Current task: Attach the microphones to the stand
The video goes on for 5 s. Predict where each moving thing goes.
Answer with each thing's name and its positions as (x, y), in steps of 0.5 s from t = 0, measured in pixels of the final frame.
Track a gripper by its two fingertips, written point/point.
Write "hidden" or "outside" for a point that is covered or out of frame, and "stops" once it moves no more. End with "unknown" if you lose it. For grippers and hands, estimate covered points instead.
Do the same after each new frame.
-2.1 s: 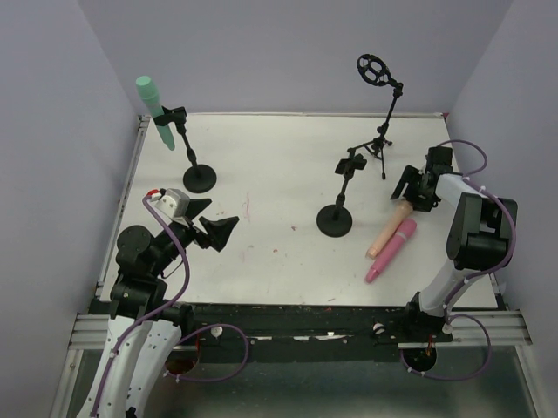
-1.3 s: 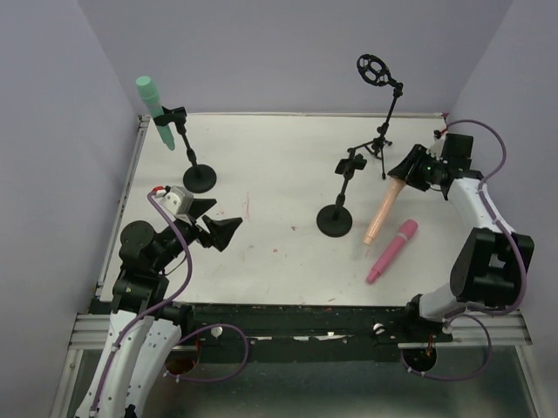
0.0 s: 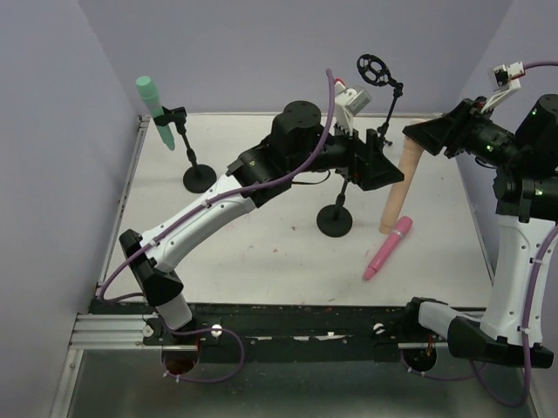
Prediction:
peach microphone: (402, 175) (398, 179) (389, 181) (354, 187) (270, 219) (249, 228) (248, 225) (248, 225) (248, 221) stops
black round-base microphone stand: (340, 202) (340, 202) (340, 202) (340, 202) (340, 202) (340, 202) (340, 202) (341, 207) (343, 212) (351, 181) (350, 159)
robot's left gripper: (380, 158)/(402, 173) (400, 155)/(421, 168) (408, 163)/(417, 168) (368, 170)/(376, 177) (270, 204)/(276, 217) (256, 223)/(263, 235) (254, 218)/(262, 231) (254, 217)/(262, 230) (254, 214)/(262, 227) (253, 211)/(261, 223) (250, 207)/(258, 218)
robot's right gripper: (406, 127)/(418, 125) (402, 132)/(412, 130) (402, 134)/(411, 131) (397, 142)/(412, 127) (374, 202)/(380, 179) (352, 209)/(353, 185) (339, 205)/(335, 184) (337, 198)/(336, 196) (339, 202)/(338, 200) (348, 173)/(347, 170) (347, 133)/(347, 131)

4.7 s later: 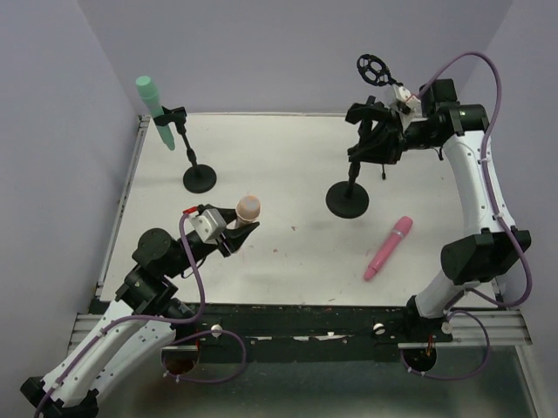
black round-base microphone stand: (354, 169) (348, 152) (337, 183) (329, 210) (330, 219) (332, 220) (332, 220) (332, 220) (332, 221) (333, 225) (335, 225)
robot's right gripper: (349, 156)/(348, 153) (343, 128)/(343, 127) (332, 165)/(332, 164) (322, 193)/(323, 192) (323, 215)/(327, 194) (343, 210)/(349, 182) (346, 199)/(347, 168) (346, 203)/(343, 172) (345, 200)/(342, 174) (346, 197)/(344, 183) (346, 202)/(343, 173)

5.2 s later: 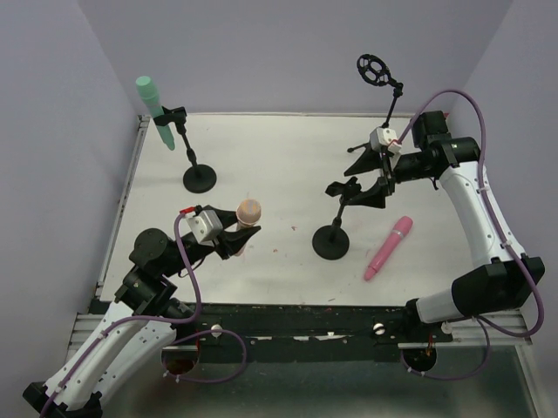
peach microphone: (246, 223) (264, 212) (295, 194) (323, 179) (335, 179) stops
robot's left gripper: (253, 213)/(260, 225) (258, 211)/(265, 223) (309, 177)/(314, 190) (332, 166)/(338, 176) (344, 164)/(351, 175) (346, 165)/(353, 176) (347, 165)/(354, 176) (341, 160)/(356, 183) (310, 162)/(330, 191) (277, 207)/(296, 232) (261, 225)/(280, 245)
robot's right gripper: (347, 202)/(344, 175) (347, 197)/(345, 186) (347, 197)/(346, 186) (347, 198)/(346, 187) (347, 198)/(346, 187) (347, 198)/(346, 187) (347, 206)/(345, 181) (348, 211)/(345, 179) (359, 203)/(362, 173) (359, 221)/(361, 194) (351, 234)/(348, 206)

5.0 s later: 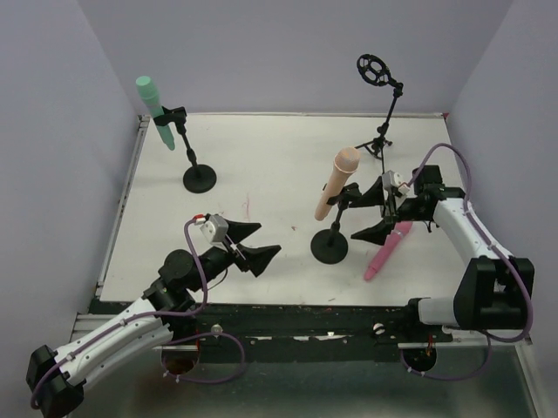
robot's left gripper: (261, 225)/(280, 245) (260, 225)/(279, 244) (260, 223)/(280, 241) (259, 224)/(278, 244) (260, 226)/(279, 244) (262, 228)/(281, 246) (266, 229)/(284, 248) (276, 235)/(292, 256) (307, 225)/(324, 248) (316, 215)/(339, 231) (322, 211)/(341, 222)
robot's right gripper: (351, 235)/(349, 206) (344, 236)/(337, 208) (352, 228)/(348, 200) (364, 214)/(373, 188) (356, 221)/(363, 196) (334, 218)/(335, 193) (334, 216)/(334, 204) (330, 214)/(330, 212) (325, 212)/(325, 210) stops

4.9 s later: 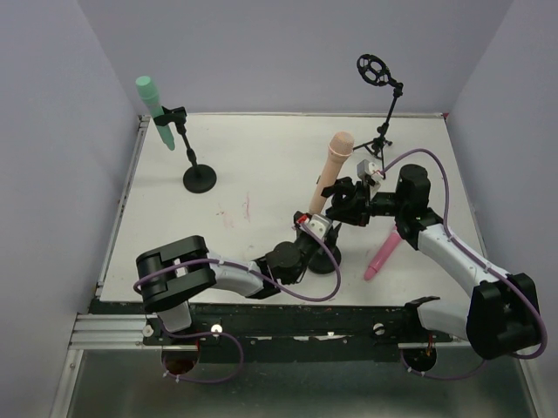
peach microphone: (332, 173) (333, 175) (310, 186) (245, 151) (225, 117) (218, 110) stops
black round-base microphone stand: (328, 233) (328, 234) (314, 232) (257, 198) (237, 172) stops
robot's left gripper: (321, 210)/(341, 222) (331, 217)/(336, 220) (316, 218)/(320, 221) (255, 182)/(261, 183) (237, 145)/(237, 145) (238, 145)/(240, 146) (231, 148)/(249, 152) (234, 170)/(258, 175) (223, 184)/(252, 193) (221, 203)/(248, 222) (219, 203)/(246, 222)
robot's right gripper: (325, 214)/(325, 212) (326, 216)/(326, 212) (331, 235)/(327, 210) (334, 233)/(331, 207) (335, 232)/(333, 205) (337, 229)/(336, 203) (338, 229)/(337, 203) (341, 229)/(340, 201) (361, 199)/(373, 175) (376, 141)/(400, 132) (373, 118)/(392, 110)

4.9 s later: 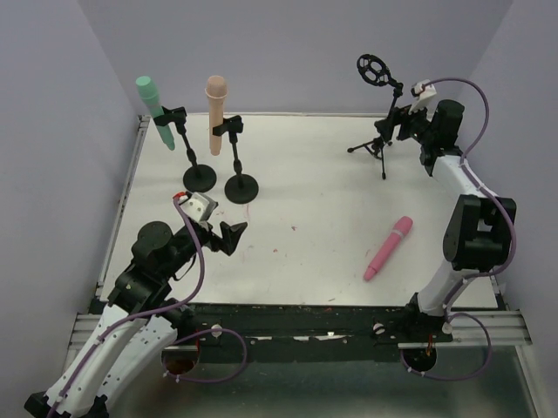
pink microphone: (389, 247) (389, 247) (389, 247) (389, 247) (389, 247) (389, 247) (389, 247) (387, 247) (385, 247) (393, 211) (413, 151)
black tripod stand with ring mount: (379, 113) (376, 115) (345, 146) (323, 178) (326, 196) stops
robot's left gripper: (219, 203)/(246, 222) (218, 202)/(246, 221) (219, 202)/(246, 222) (229, 205)/(253, 230) (235, 207)/(257, 233) (233, 208)/(256, 234) (232, 208)/(254, 234) (232, 208)/(255, 234) (233, 209)/(255, 235) (247, 213)/(264, 242) (257, 207)/(271, 237)
robot's right gripper: (374, 123)/(395, 115) (378, 111)/(385, 108) (357, 123)/(359, 122) (328, 184)/(329, 182) (338, 205)/(345, 185) (383, 193)/(413, 190) (390, 212)/(414, 225) (387, 223)/(407, 236) (391, 223)/(403, 231) (395, 191)/(408, 196) (414, 122)/(429, 121)

